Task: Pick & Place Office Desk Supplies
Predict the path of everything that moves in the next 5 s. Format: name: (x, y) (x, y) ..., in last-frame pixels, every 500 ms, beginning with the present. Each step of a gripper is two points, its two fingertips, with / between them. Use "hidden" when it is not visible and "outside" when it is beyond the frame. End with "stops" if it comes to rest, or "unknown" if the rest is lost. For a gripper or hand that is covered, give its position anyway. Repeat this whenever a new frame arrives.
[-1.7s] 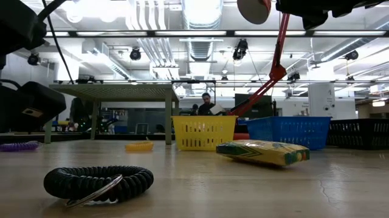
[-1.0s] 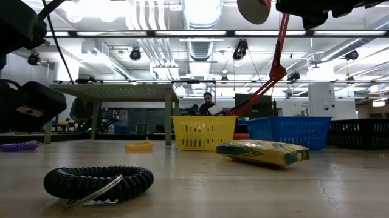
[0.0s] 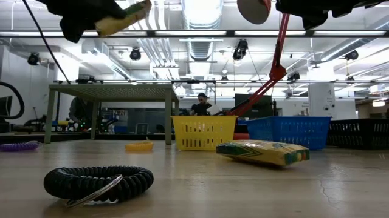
yellow and green crayon box: (123, 19) (151, 49) (184, 74) (206, 92) (212, 109) (208, 114) (206, 115) (207, 114) (208, 118) (205, 136) (205, 136)
robot's left gripper: (125, 26)/(126, 15) (148, 55)/(155, 47) (182, 81)/(190, 74) (195, 102)/(206, 94) (207, 112)/(219, 104) (203, 119)/(216, 111) (203, 119)/(216, 111) (205, 118)/(218, 110) (205, 118)/(218, 110) (202, 120)/(222, 108) (205, 117)/(226, 105)

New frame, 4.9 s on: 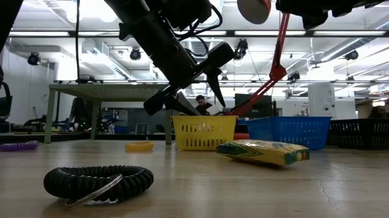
yellow and green crayon box: (263, 152) (263, 152) (263, 152) (263, 152) (263, 152) (263, 152) (264, 152) (265, 152) (267, 138) (271, 114) (263, 94)
robot's left gripper: (203, 120)/(224, 106) (217, 102)/(223, 104) (234, 66)/(217, 58) (256, 55)/(227, 51) (268, 109)/(245, 114) (257, 134)/(235, 142) (252, 149)/(230, 160) (252, 153)/(231, 164) (255, 149)/(242, 157) (258, 137)/(248, 141) (258, 88)/(258, 85)

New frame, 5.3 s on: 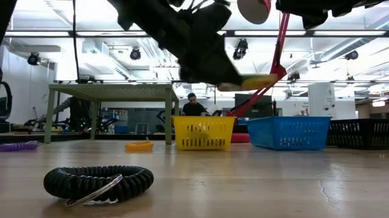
yellow and green crayon box: (248, 83) (192, 97) (190, 108) (196, 113) (201, 115) (201, 115) (201, 115) (200, 120) (200, 126) stops
robot's left gripper: (234, 88)/(240, 84) (184, 100)/(196, 95) (180, 111)/(193, 105) (188, 114)/(201, 109) (186, 115)/(206, 106) (197, 104)/(217, 93) (203, 109)/(221, 99) (204, 120)/(221, 113) (203, 121)/(220, 113) (215, 103)/(228, 96) (194, 59)/(203, 59)

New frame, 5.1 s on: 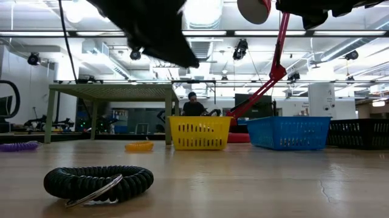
orange coil keychain: (139, 147) (139, 147) (139, 147) (139, 147) (140, 147) (141, 147) (141, 147) (144, 140) (156, 108) (182, 70) (222, 50)
robot's left gripper: (189, 66)/(198, 66) (150, 95)/(161, 96) (130, 121)/(139, 126) (139, 135)/(140, 143) (138, 145)/(137, 152) (140, 149)/(140, 155) (142, 150)/(142, 152) (144, 150)/(144, 150) (156, 95)/(156, 95) (174, 48)/(175, 47) (218, 38)/(218, 37)

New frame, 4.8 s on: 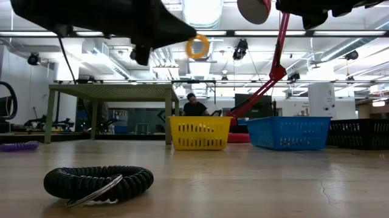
orange coil keychain: (198, 47) (258, 54) (297, 87) (292, 110) (287, 134) (281, 145) (275, 148) (270, 150) (275, 143) (269, 144) (259, 148)
robot's left gripper: (195, 35)/(196, 34) (257, 37)/(258, 36) (297, 66)/(298, 65) (298, 124)/(299, 124) (295, 126)/(305, 125) (287, 143)/(297, 144) (288, 142)/(297, 143) (287, 137)/(294, 139) (300, 110)/(309, 109) (278, 132)/(285, 134) (278, 138)/(283, 139)

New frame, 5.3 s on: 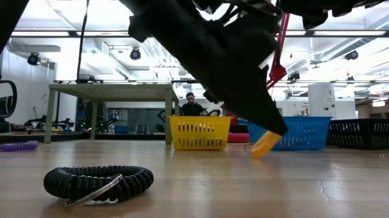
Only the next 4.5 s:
orange coil keychain: (266, 144) (260, 129) (243, 145) (228, 154) (224, 146) (235, 134) (239, 130) (264, 111) (279, 119) (258, 142)
robot's left gripper: (275, 129)/(283, 132) (266, 114)/(276, 118) (294, 119)/(302, 119) (233, 156)/(237, 157) (237, 137)/(241, 136) (243, 116)/(247, 113) (243, 116)/(249, 111) (255, 104)/(264, 97) (294, 89)/(309, 80) (260, 136)/(271, 139)

